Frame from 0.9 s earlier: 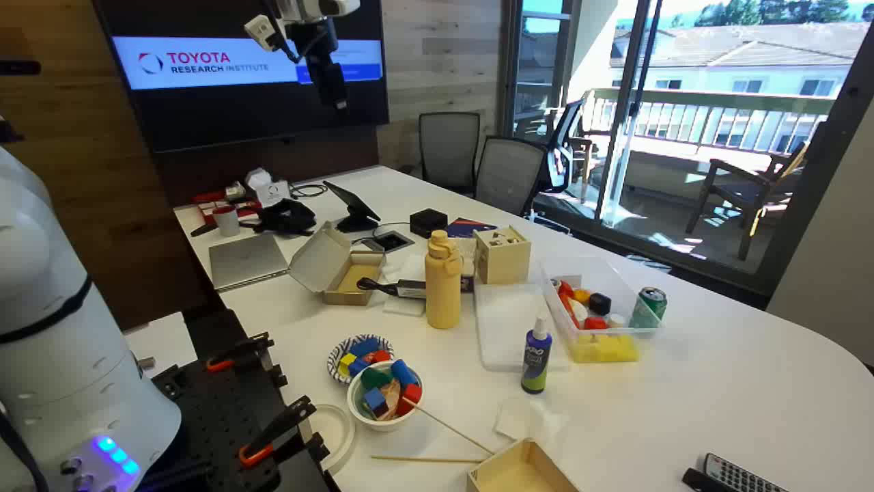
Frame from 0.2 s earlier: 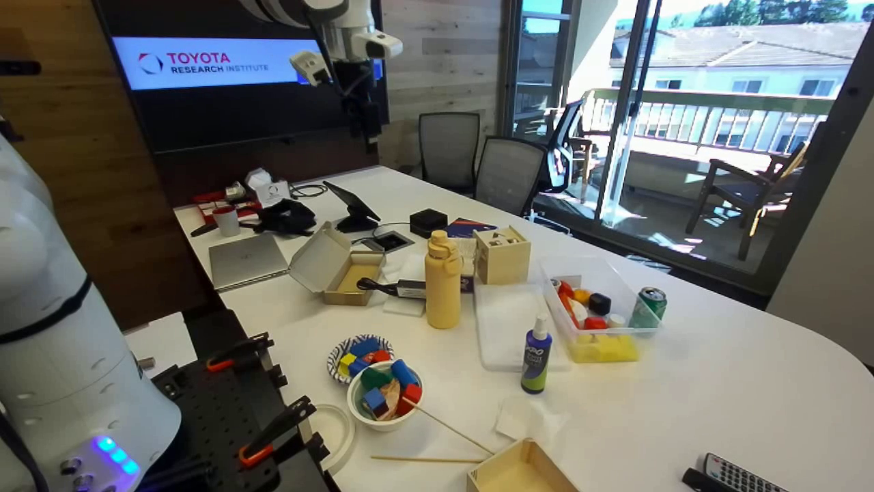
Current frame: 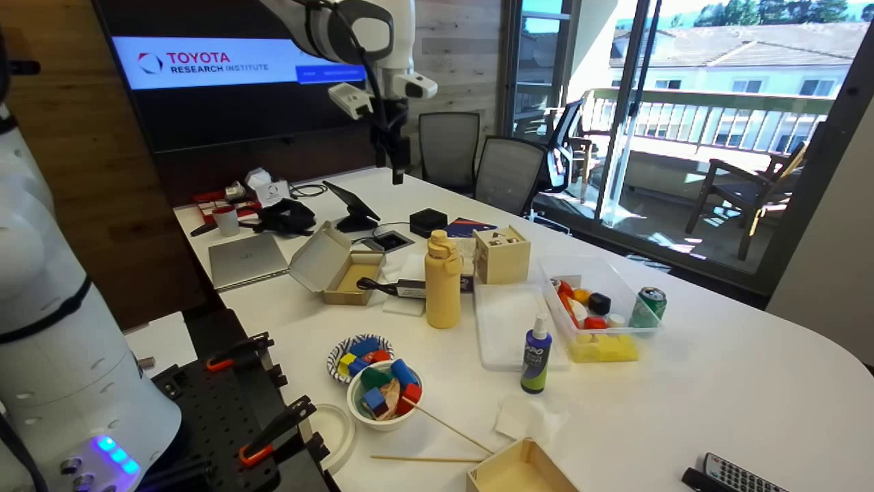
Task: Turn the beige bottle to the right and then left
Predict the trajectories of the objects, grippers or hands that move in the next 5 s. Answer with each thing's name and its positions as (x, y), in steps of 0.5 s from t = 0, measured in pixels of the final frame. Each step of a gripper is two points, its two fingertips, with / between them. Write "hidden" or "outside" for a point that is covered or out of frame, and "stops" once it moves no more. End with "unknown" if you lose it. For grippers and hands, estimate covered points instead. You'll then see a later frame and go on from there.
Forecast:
gripper: (397, 181)/(381, 166) (420, 216)/(403, 200) (427, 225)/(411, 211) (440, 236)/(424, 223) (444, 241)/(432, 231) (444, 238)/(437, 231) (440, 238)/(435, 231) stops

